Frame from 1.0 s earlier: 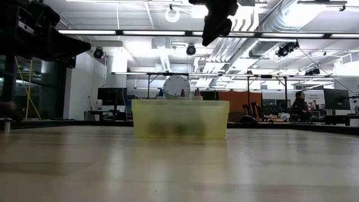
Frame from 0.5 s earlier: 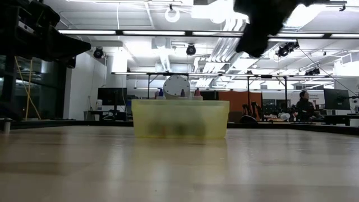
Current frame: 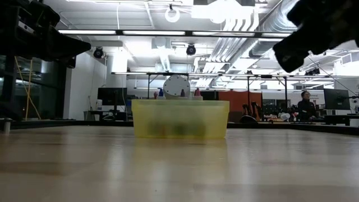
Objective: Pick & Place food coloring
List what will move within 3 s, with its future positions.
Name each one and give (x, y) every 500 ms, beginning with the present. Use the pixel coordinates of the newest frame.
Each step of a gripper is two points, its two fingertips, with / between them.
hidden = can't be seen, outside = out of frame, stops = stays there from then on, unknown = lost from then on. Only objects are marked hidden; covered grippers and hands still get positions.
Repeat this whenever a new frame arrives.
robot's right gripper: (274, 47)/(274, 47) (292, 23)/(292, 23) (297, 11)/(297, 11) (291, 17)/(291, 17) (285, 36)/(285, 36) (279, 49)/(278, 49) (279, 49)/(279, 49)

